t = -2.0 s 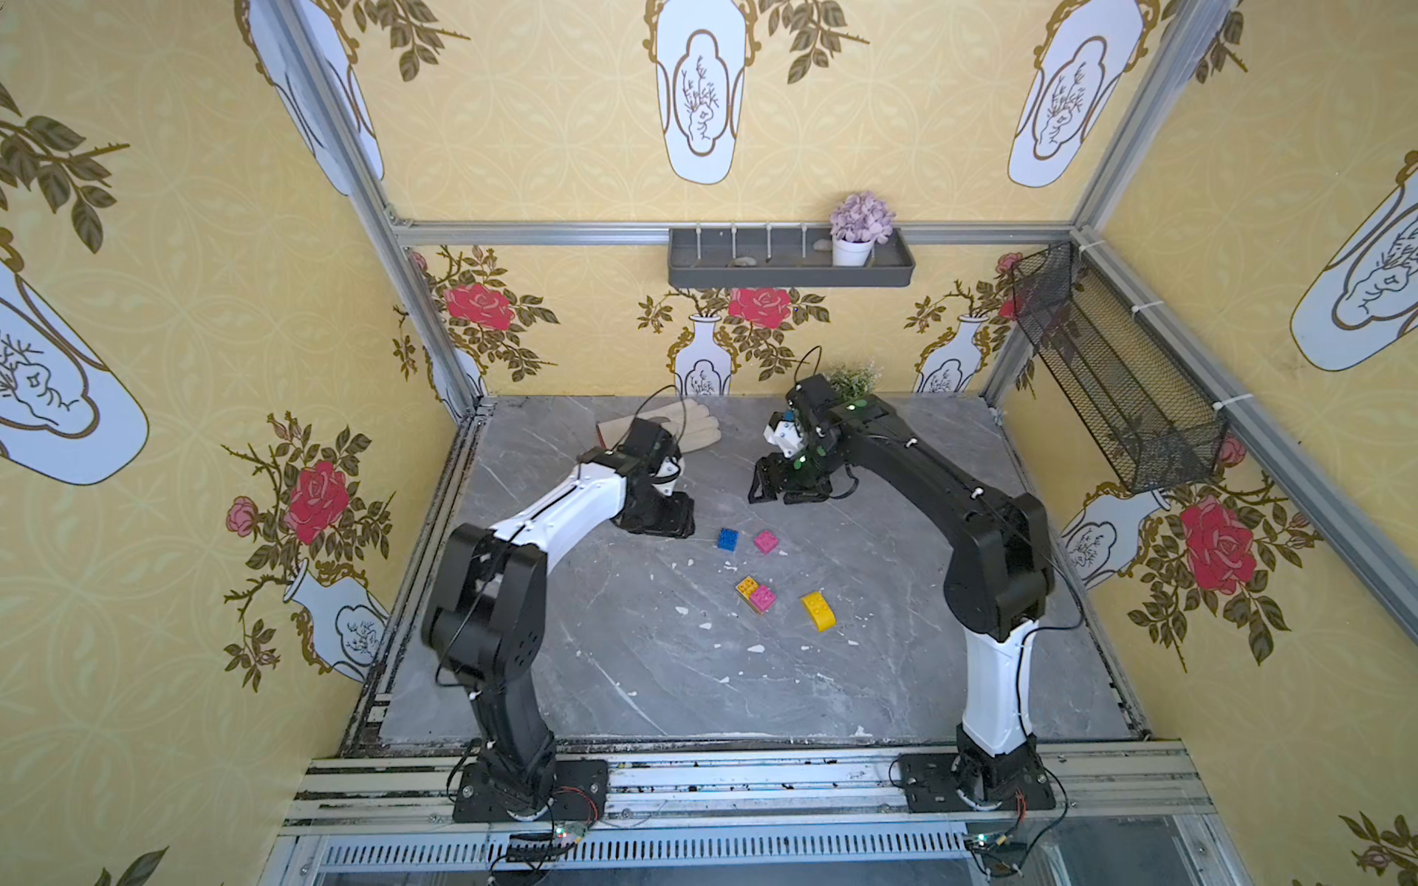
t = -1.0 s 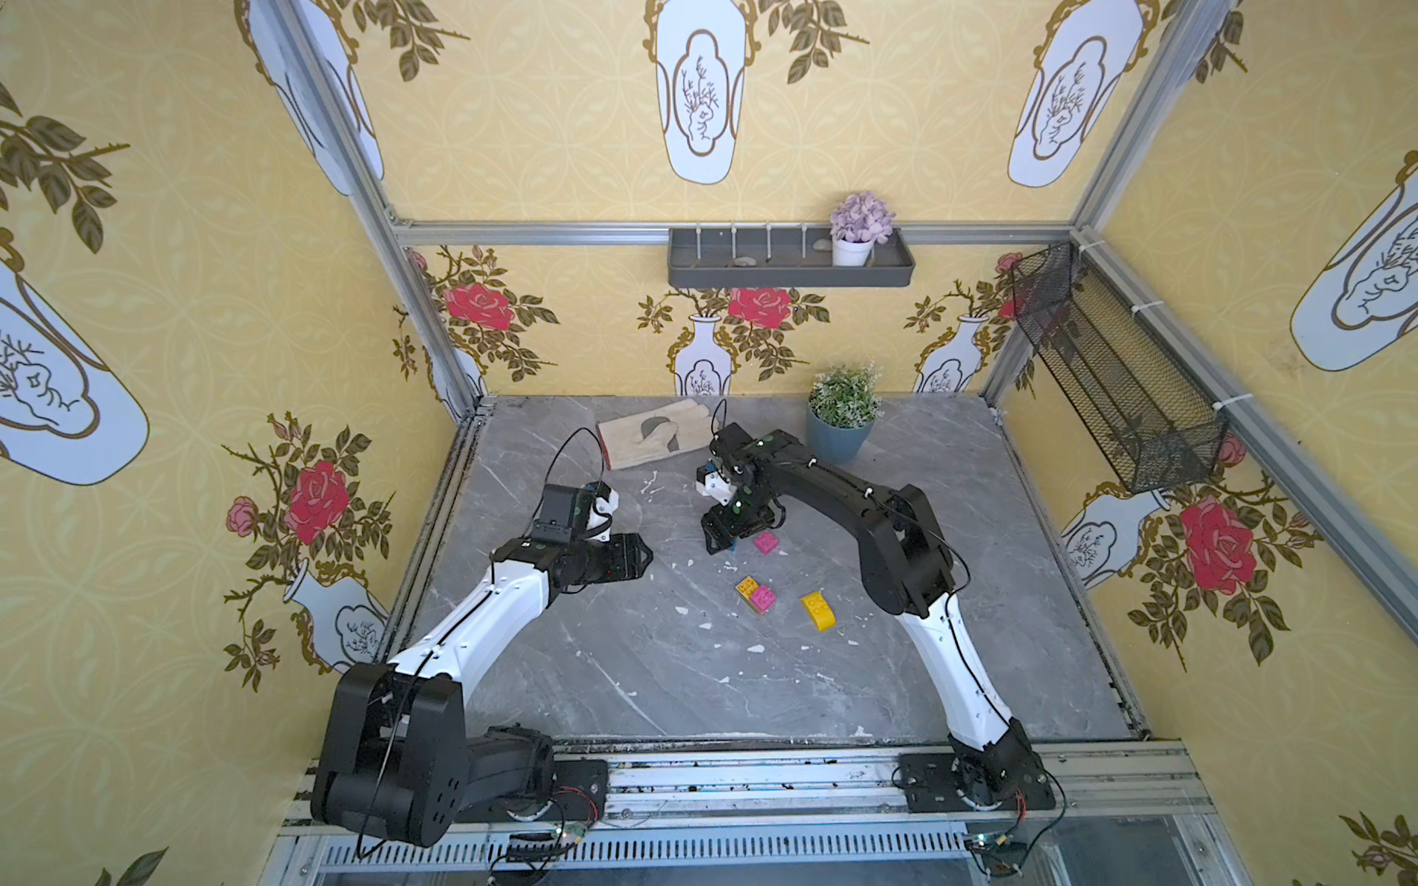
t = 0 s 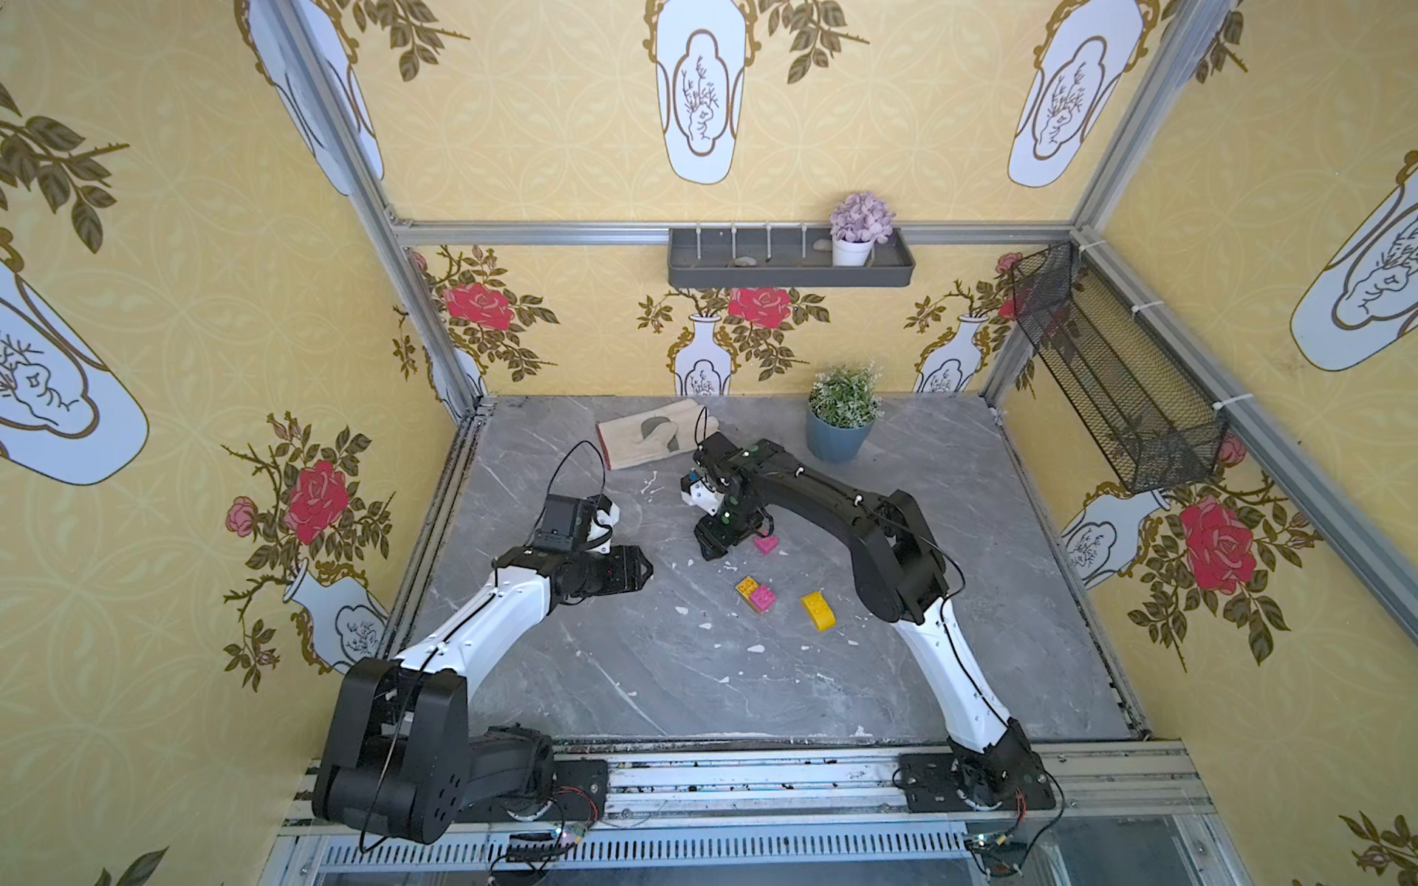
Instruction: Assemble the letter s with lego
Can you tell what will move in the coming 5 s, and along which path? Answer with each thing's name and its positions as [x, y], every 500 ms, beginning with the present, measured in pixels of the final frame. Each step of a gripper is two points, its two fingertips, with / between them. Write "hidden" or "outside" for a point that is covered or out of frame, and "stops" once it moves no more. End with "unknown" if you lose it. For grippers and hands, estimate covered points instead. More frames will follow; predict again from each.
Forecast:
robot's left gripper: [618, 574]/[651, 569] [616, 574]/[649, 568] [620, 571]/[653, 566] [645, 556]/[674, 555] [645, 560]/[674, 562] stops
robot's right gripper: [707, 556]/[730, 539] [712, 548]/[727, 537] [728, 524]/[741, 516] [760, 529]/[773, 521] [754, 531]/[767, 524] [753, 534]/[766, 527] [754, 538]/[766, 530] [755, 542]/[767, 533] [752, 541]/[765, 533] [755, 547]/[774, 535] [759, 541]/[785, 527]

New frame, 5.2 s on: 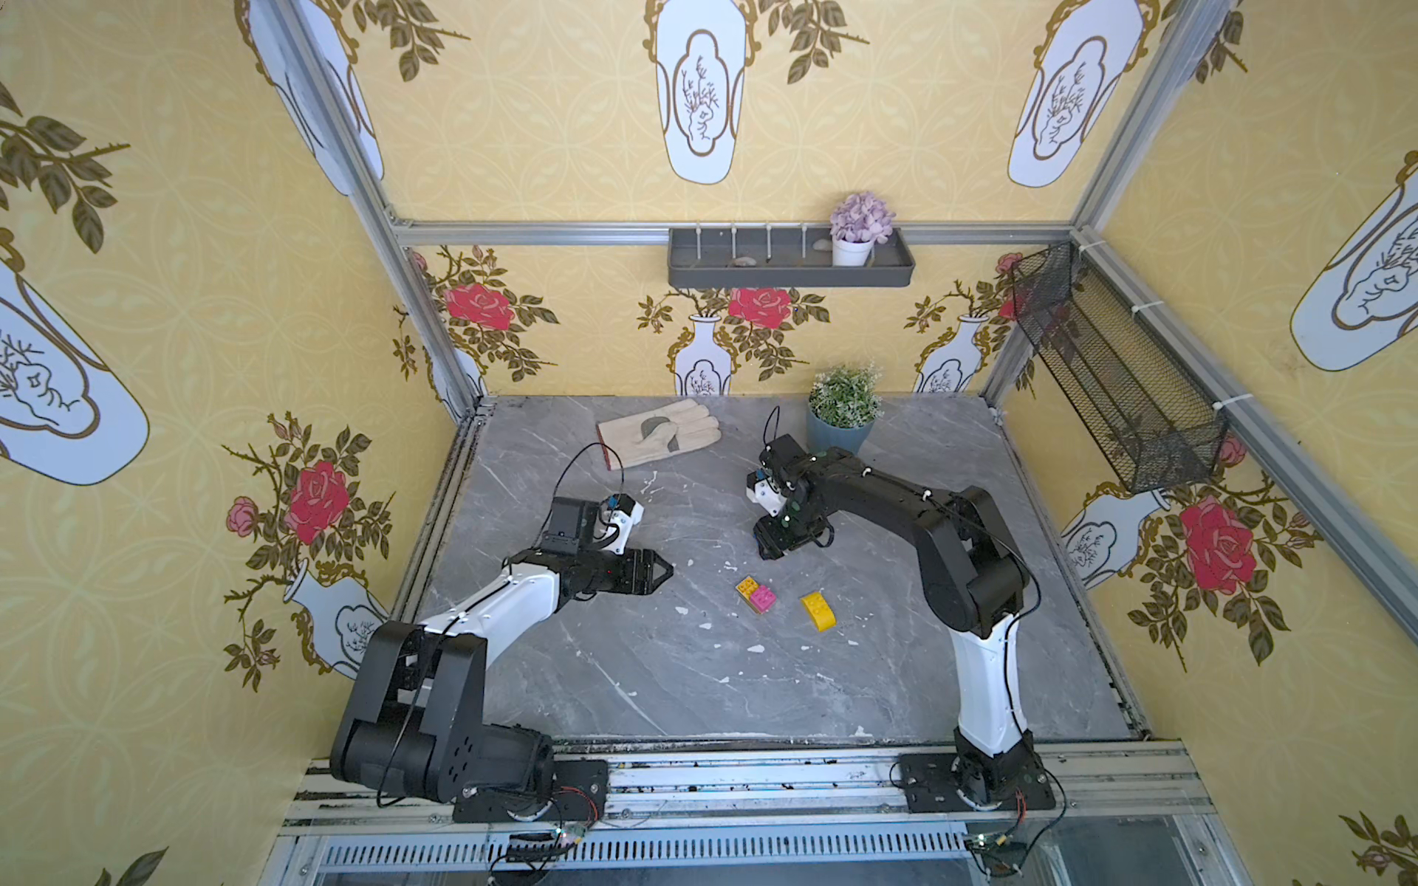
robot's right gripper: [764, 555]/[788, 543] [761, 549]/[780, 538] [761, 553]/[777, 544] [763, 541]/[776, 533] [745, 580]/[758, 570] [753, 591]/[765, 580] stops

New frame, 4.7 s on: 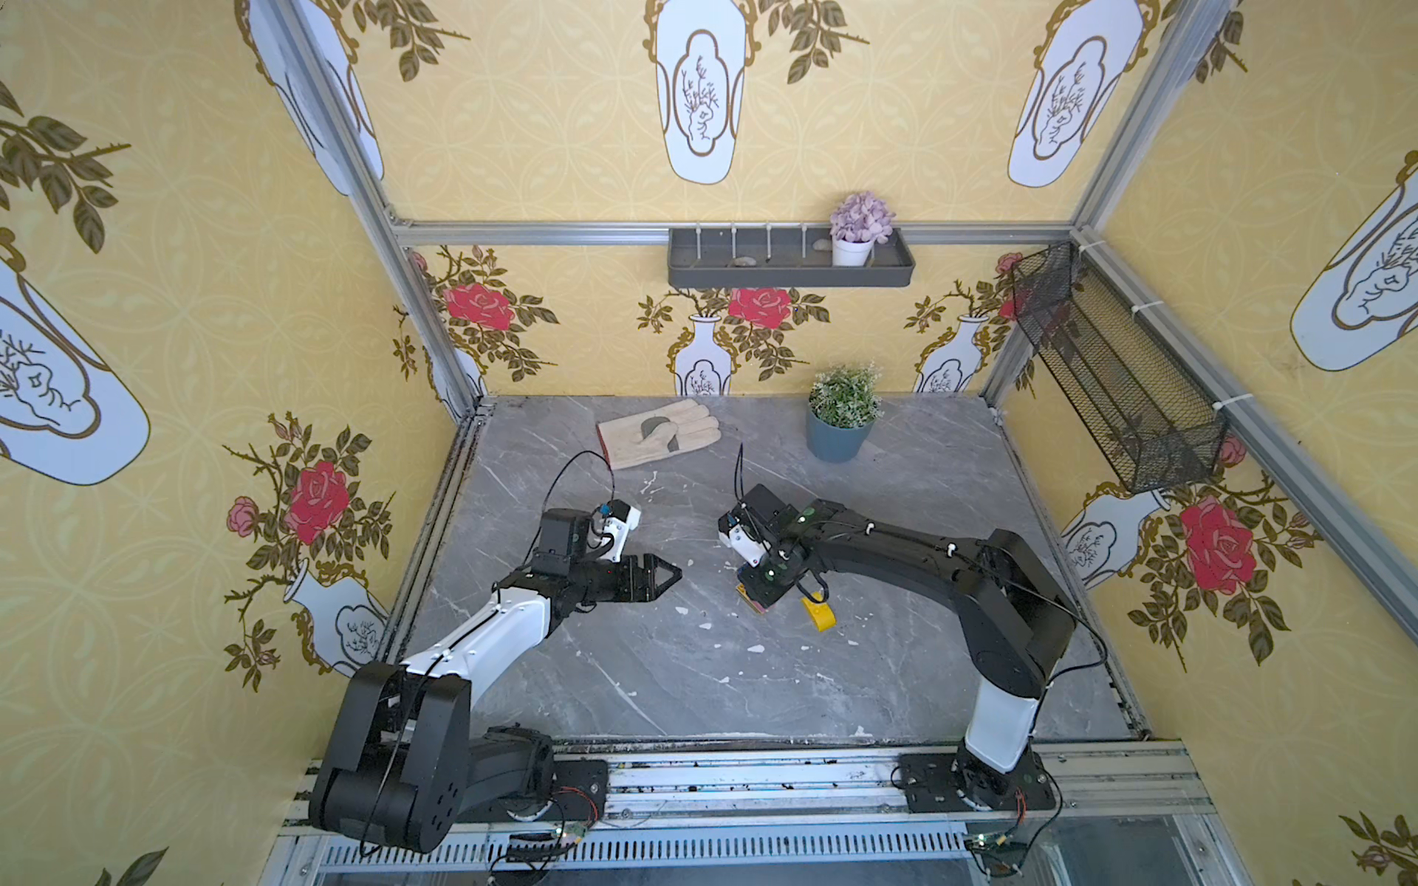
long yellow lego brick: [818, 609] [818, 609] [818, 609] [818, 609] [818, 609] [819, 612] [819, 611] [784, 602] [722, 589] [683, 575] [729, 536]
robot's left gripper: [649, 575]/[680, 574] [648, 576]/[679, 574] [647, 575]/[677, 573] [646, 576]/[677, 574] [643, 552]/[675, 556] [645, 542]/[678, 550] [644, 545]/[677, 553] [644, 547]/[677, 554] [584, 505]/[629, 507] [553, 516]/[603, 514] [574, 533]/[620, 529]
robot's right gripper: [754, 601]/[766, 590] [754, 595]/[766, 585] [756, 598]/[772, 585] [760, 598]/[788, 574] [803, 617]/[849, 605] [804, 622]/[836, 613] [814, 619]/[831, 614] [817, 593]/[832, 588] [717, 585]/[728, 573] [687, 600]/[697, 588] [716, 501]/[730, 495]

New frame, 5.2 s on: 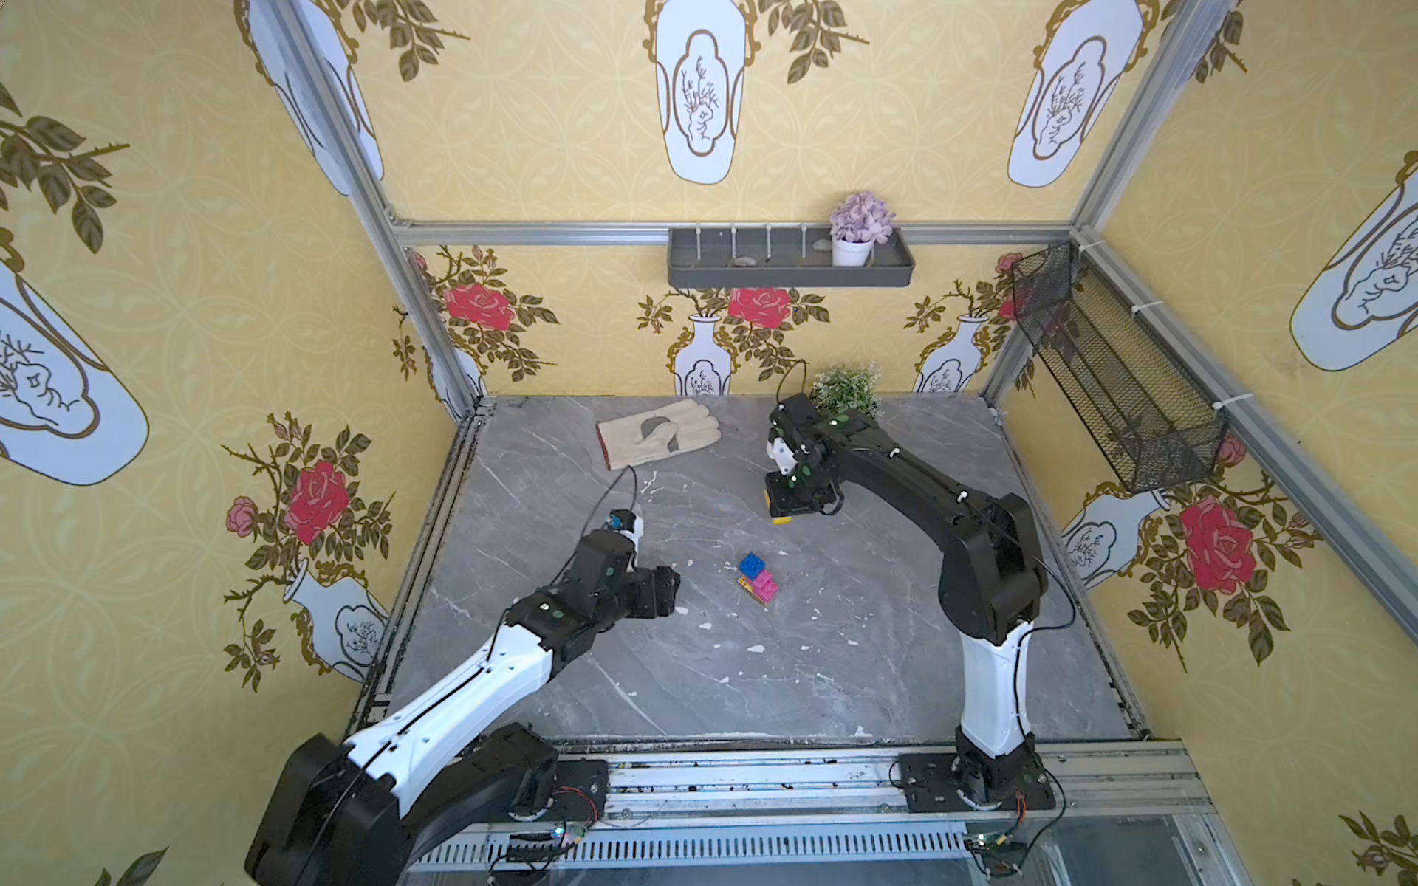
small blue lego brick: [751, 565] [751, 565] [730, 575] [724, 578] [736, 577] [752, 576] [756, 576] [756, 576] [756, 576] [757, 578] [765, 591]
small pink lego brick: [751, 574] [751, 574] [732, 584] [727, 587] [737, 586] [751, 585] [753, 585] [753, 585] [753, 585] [755, 587] [764, 600]
orange and pink lego piece: [758, 587] [758, 587] [735, 599] [729, 602] [736, 600] [746, 597] [749, 596] stops
long yellow lego brick: [778, 507] [789, 571] [759, 604] [789, 590] [823, 570] [823, 560] [812, 547] stops
robot's left gripper: [634, 578]/[678, 578] [667, 589]/[708, 589] [657, 586]/[699, 585] [653, 608]/[695, 607] [688, 590]/[727, 591] [711, 562]/[749, 570] [655, 584]/[695, 582] [644, 588]/[685, 584] stops
robot's right gripper: [774, 513]/[788, 511] [786, 576]/[800, 573] [753, 607]/[768, 604] [793, 605]/[809, 605] [815, 573]/[830, 574] [821, 568]/[836, 567] [782, 522]/[796, 521] [798, 554]/[827, 553] [749, 521]/[786, 516] [749, 556]/[786, 547] [762, 575]/[800, 565]

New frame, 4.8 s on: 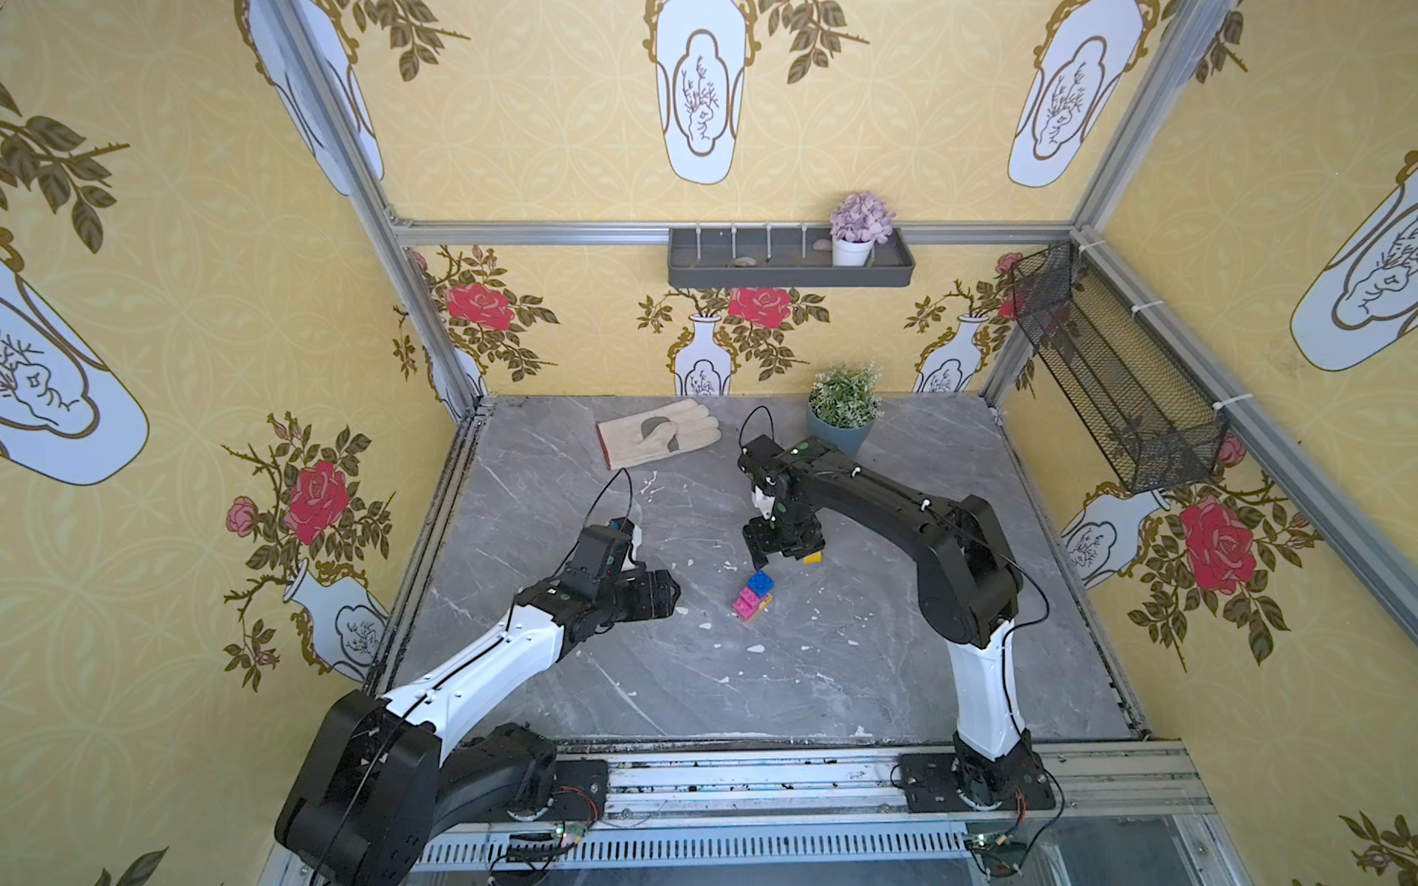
robot's left gripper: [637, 595]/[679, 591] [649, 592]/[691, 596] [719, 566]/[742, 605] [695, 561]/[716, 581] [694, 576]/[715, 591] [691, 576]/[714, 592] [691, 571]/[715, 587] [710, 603]/[732, 598] [724, 610]/[744, 599] stops
robot's right gripper: [757, 567]/[795, 557] [764, 579]/[806, 569] [798, 590]/[841, 593] [792, 642]/[817, 650] [787, 630]/[793, 633] [777, 601]/[782, 604] [808, 564]/[838, 579] [820, 554]/[854, 568] [818, 560]/[852, 573] stops

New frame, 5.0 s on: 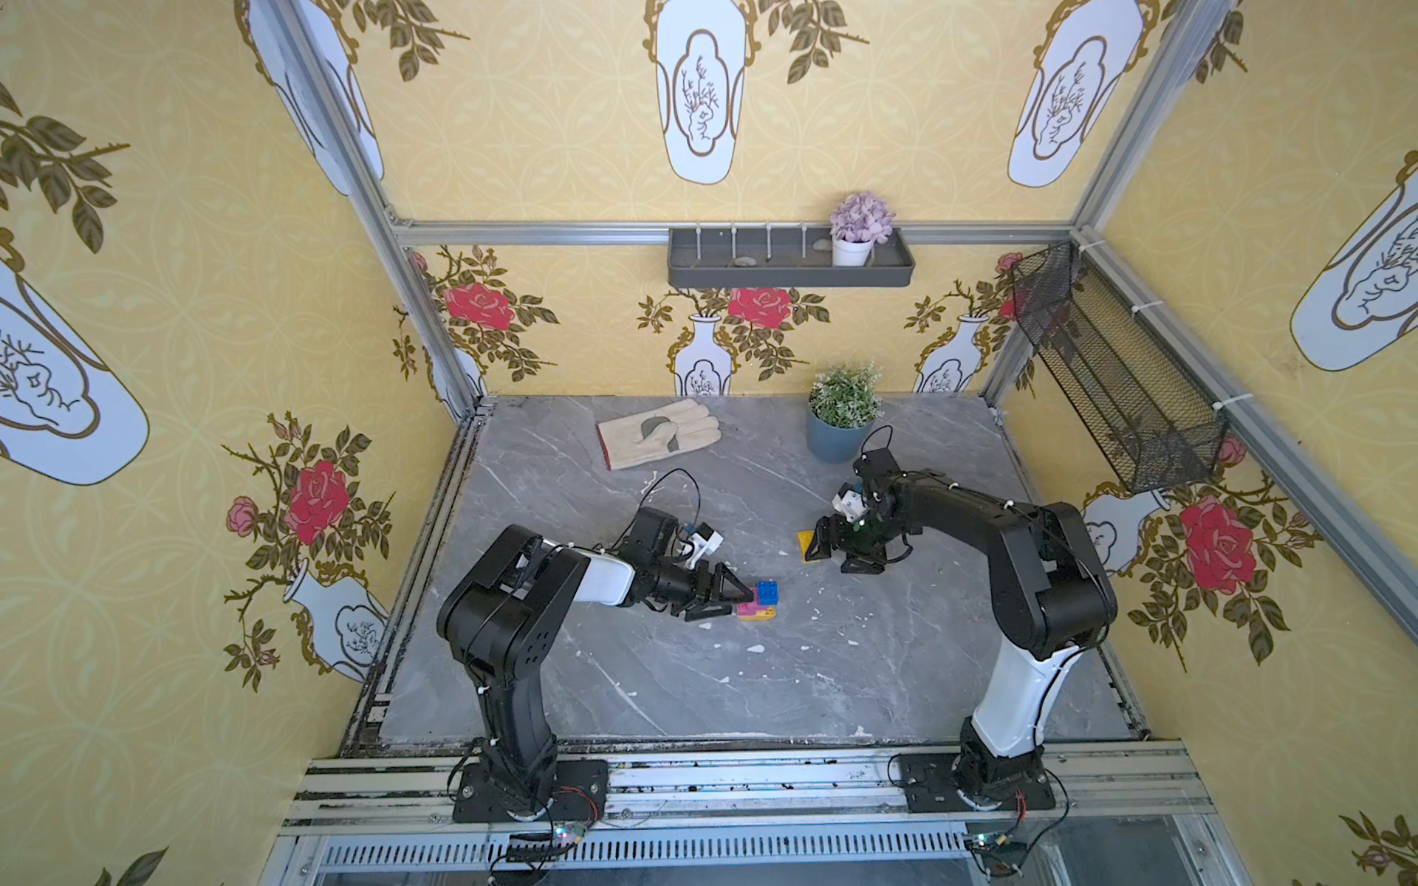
long yellow lego brick: [809, 545] [809, 545] [814, 543] [815, 531] [771, 552] [768, 567] [763, 573] [758, 577] stops
robot's right gripper: [807, 559]/[842, 570] [799, 554]/[832, 558] [806, 549]/[822, 548] [812, 542]/[827, 536] [780, 569]/[784, 554] [782, 587]/[782, 570] [772, 589]/[771, 572] [770, 593]/[769, 575] stops

